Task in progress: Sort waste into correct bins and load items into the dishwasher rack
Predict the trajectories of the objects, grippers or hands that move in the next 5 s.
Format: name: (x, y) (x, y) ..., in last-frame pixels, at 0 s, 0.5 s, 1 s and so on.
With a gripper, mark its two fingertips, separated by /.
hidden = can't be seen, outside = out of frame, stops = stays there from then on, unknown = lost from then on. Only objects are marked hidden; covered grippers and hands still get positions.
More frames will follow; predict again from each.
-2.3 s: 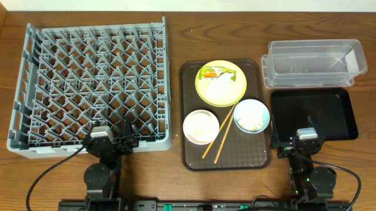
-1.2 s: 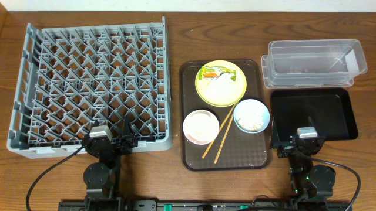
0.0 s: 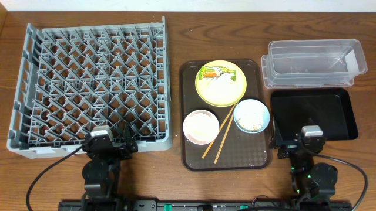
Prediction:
crumpled white napkin: (220, 86) (220, 86) (220, 86) (220, 86) (220, 86) (221, 85) (239, 60) hidden hidden (298, 69) (298, 69)
robot's left gripper: (100, 128)/(127, 123) (95, 123)/(124, 118) (95, 121)/(126, 115) stops
robot's right gripper: (275, 122)/(307, 120) (276, 103)/(309, 101) (261, 76)/(289, 74) (222, 72)/(242, 68) (211, 84)/(226, 84) (217, 89)/(217, 89) (241, 61)/(242, 61) (296, 54)/(306, 59) (283, 52)/(303, 61) (232, 61)/(253, 56) (214, 82)/(227, 65)

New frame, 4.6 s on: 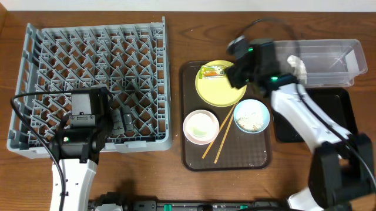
green and orange snack wrapper: (217, 73) (217, 73) (217, 73) (219, 73) (224, 75) hidden hidden hidden (294, 72) stops
robot's right gripper: (225, 70)/(241, 61) (214, 84)/(227, 67) (215, 90)/(225, 73) (220, 84)/(222, 81) (223, 85)/(223, 85) (273, 50)/(273, 50) (313, 53)/(313, 54) (286, 50)/(301, 55) (241, 91)/(257, 90) (234, 117)/(242, 117) (236, 125)/(237, 125)

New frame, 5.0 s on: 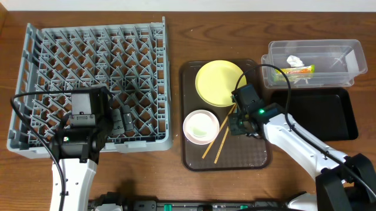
light blue bowl: (251, 118) (253, 117) (277, 113) (294, 110) (295, 107) (311, 101) (314, 100) (311, 100) (307, 99) (309, 99) (311, 99)
rice and food scraps: hidden hidden hidden (296, 116) (299, 117) (310, 120) stops
robot's right gripper: (236, 125)/(237, 125) (238, 115)/(238, 115) (270, 104)/(270, 104) (289, 103)/(289, 103) (297, 101)/(297, 101) (321, 96)/(321, 96) (312, 93)/(312, 93) (322, 97)/(322, 97) (322, 96)/(322, 96) stops

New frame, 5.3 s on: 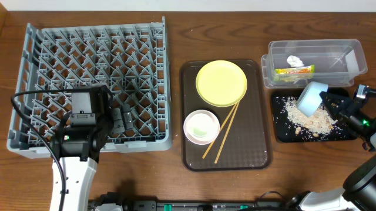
light blue bowl: (312, 99) (312, 99) (279, 91) (245, 82) (233, 79) (226, 78) (219, 77) stops
white cup: (201, 126) (201, 126) (201, 126) (201, 126) (201, 126) (201, 126) (201, 126) (205, 113) (209, 100) (209, 92) (205, 90)
robot's left gripper: (95, 119)/(127, 113) (95, 119)/(127, 113) (95, 119)/(127, 113) (95, 118)/(126, 112) (95, 118)/(126, 112) (95, 118)/(126, 112) (95, 118)/(126, 112) (95, 118)/(126, 112) (103, 112)/(133, 107) (154, 93)/(170, 86) (189, 89)/(194, 87)
robot's right gripper: (322, 94)/(322, 94) (322, 94)/(322, 94) (289, 86)/(289, 86) (236, 85)/(236, 85) (219, 89)/(223, 87) (214, 90)/(222, 86) (210, 121)/(215, 118) (209, 125)/(209, 124) (226, 90)/(226, 90) (217, 84)/(217, 84) (213, 81)/(213, 81)

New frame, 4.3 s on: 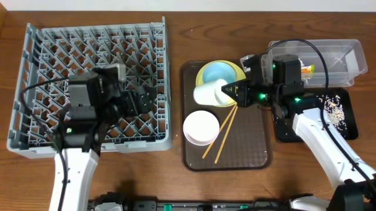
white cup: (211, 93) (207, 91) (203, 89) (199, 87) (199, 88) (199, 88) (201, 89) (197, 86) (169, 81) (140, 88) (117, 101)
robot's left gripper: (134, 94)/(158, 90) (175, 90)/(182, 84) (200, 90)/(204, 88) (202, 91)/(205, 88) (202, 88)/(206, 86) (201, 86)/(206, 84) (202, 86)/(205, 84) (199, 84)/(204, 84) (162, 75)/(171, 72) (120, 90)/(135, 83) (97, 107)/(115, 99)
robot's right gripper: (222, 88)/(222, 88) (215, 84)/(215, 84) (209, 81)/(209, 81) (208, 79)/(208, 79) (208, 80)/(208, 80) (208, 82)/(208, 82) (208, 82)/(208, 82) (208, 85)/(210, 82) (225, 83)/(228, 82) (238, 99)/(242, 98) (252, 101)/(258, 100)

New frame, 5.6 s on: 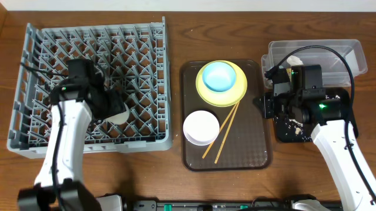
pale pink bowl: (201, 127) (201, 127) (201, 127) (201, 127) (201, 127) (201, 127) (201, 127) (201, 127) (201, 125) (201, 120) (200, 114)
robot's left gripper: (104, 113)/(122, 106) (104, 117)/(126, 108) (100, 114)/(126, 105) (155, 99)/(183, 104) (199, 117)/(221, 131) (212, 131)/(221, 137) (214, 131)/(222, 136) (215, 132)/(220, 134) (213, 130)/(218, 132) (213, 129)/(214, 129) (213, 110)/(214, 110)
robot's right gripper: (254, 101)/(260, 100) (253, 101)/(261, 100) (252, 102)/(262, 100) (251, 102)/(263, 100) (262, 104)/(275, 105) (263, 104)/(276, 105) stops

